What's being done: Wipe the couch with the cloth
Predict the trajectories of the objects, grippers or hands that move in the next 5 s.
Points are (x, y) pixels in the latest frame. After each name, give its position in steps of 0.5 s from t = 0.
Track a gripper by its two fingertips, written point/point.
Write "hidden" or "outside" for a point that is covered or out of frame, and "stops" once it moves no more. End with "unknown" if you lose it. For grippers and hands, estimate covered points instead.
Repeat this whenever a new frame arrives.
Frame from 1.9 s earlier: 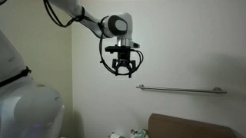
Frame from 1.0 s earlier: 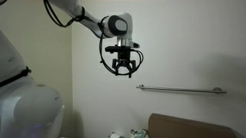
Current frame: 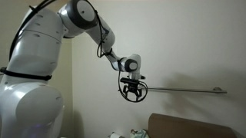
gripper: (137, 102)/(127, 99) (137, 113)/(127, 108) (135, 118)/(126, 113) outside/(126, 135) (143, 136)/(134, 133) outside outside outside outside outside outside

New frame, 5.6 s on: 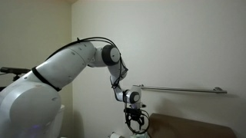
green and white patterned cloth: (139, 136) (138, 136) (138, 136) (137, 136) (137, 136) (137, 136) hidden hidden hidden hidden (134, 136)
gripper: (140, 130)/(130, 127) outside/(131, 136) outside outside outside outside outside outside outside outside outside

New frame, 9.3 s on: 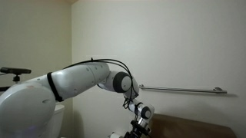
gripper: outside outside outside outside outside outside outside outside outside outside (132, 136)/(131, 136)

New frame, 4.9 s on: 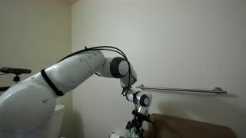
gripper: outside/(131, 136) outside outside outside outside outside outside outside outside outside outside

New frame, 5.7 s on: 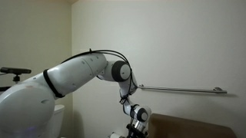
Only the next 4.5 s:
green and white patterned cloth: hidden (132, 136) (133, 136) hidden hidden hidden hidden (124, 135) stops
gripper: outside outside outside outside outside outside outside outside (129, 136)/(118, 131) (128, 135)/(117, 130)

